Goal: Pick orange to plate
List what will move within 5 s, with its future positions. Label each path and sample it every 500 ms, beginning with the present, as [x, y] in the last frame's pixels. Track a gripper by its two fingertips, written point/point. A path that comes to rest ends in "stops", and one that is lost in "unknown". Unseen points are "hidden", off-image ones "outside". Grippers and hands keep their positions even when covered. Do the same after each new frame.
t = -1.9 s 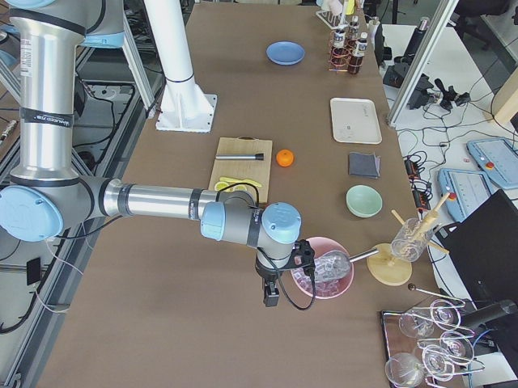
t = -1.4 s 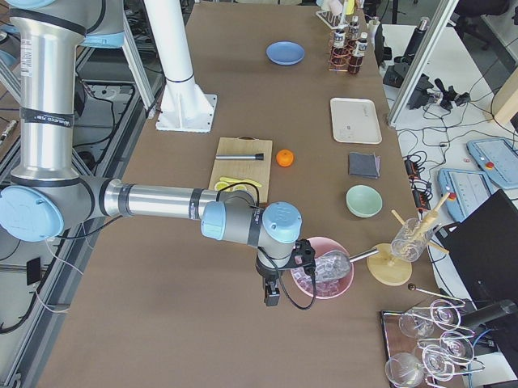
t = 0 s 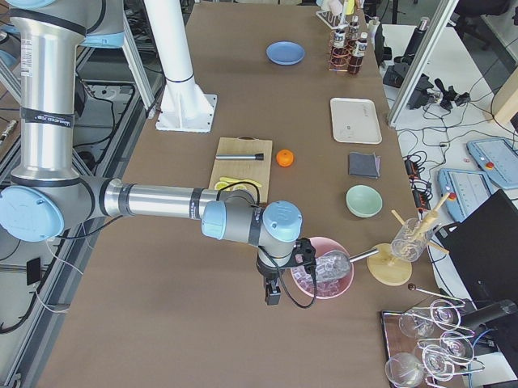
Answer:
left gripper: [272, 304]/[272, 299] [272, 302]/[272, 297] [271, 297]/[271, 292] [269, 290]/[269, 285] [268, 283]/[268, 278] [274, 270]/[273, 265] [281, 257]/[280, 252] [286, 245]/[285, 241] [287, 237]/[286, 232] [288, 231]/[287, 226] [290, 227]/[289, 222]
right gripper: outside outside outside outside outside outside outside [287, 37]/[287, 33] [288, 45]/[288, 41] [290, 49]/[290, 46] [291, 49]/[291, 46]

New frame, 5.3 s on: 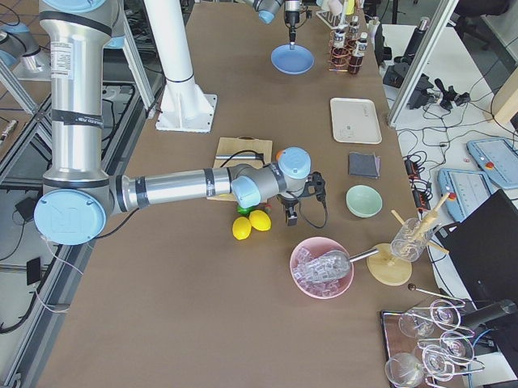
orange: [285, 158] [285, 158] [285, 158] [285, 158] [285, 158] [285, 158] [282, 147] [276, 128] [271, 109] stops
blue plate: [292, 59] [286, 79] [280, 99] [276, 113] stops
left gripper: [291, 225]/[290, 220] [289, 202]/[287, 196] [286, 179]/[285, 173] [284, 163]/[283, 155] [285, 163]/[284, 156] [285, 164]/[284, 156] [282, 154]/[281, 146] [275, 134]/[275, 126] [268, 116]/[269, 108] stops
right gripper: [292, 49]/[292, 47] [286, 68]/[286, 65] [279, 86]/[279, 83] [274, 100]/[274, 97] [274, 100]/[274, 97] [274, 101]/[274, 98] [278, 94]/[278, 91] [284, 81]/[284, 77] [291, 68]/[291, 64] stops

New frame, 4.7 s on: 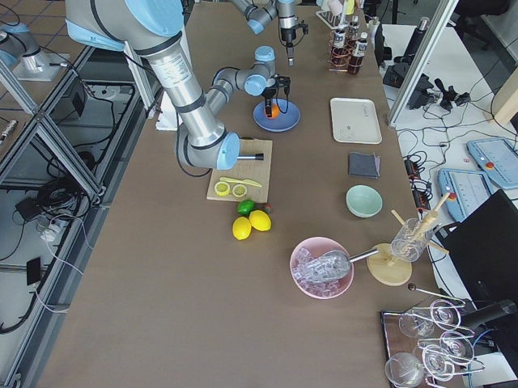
left gripper: [269, 117]/[270, 109] [273, 117]/[274, 110] [278, 117]/[278, 111] [288, 162]/[288, 155] [301, 216]/[299, 210] [313, 271]/[310, 266] [315, 287]/[311, 281] [314, 291]/[310, 286] [312, 296]/[309, 290] stops

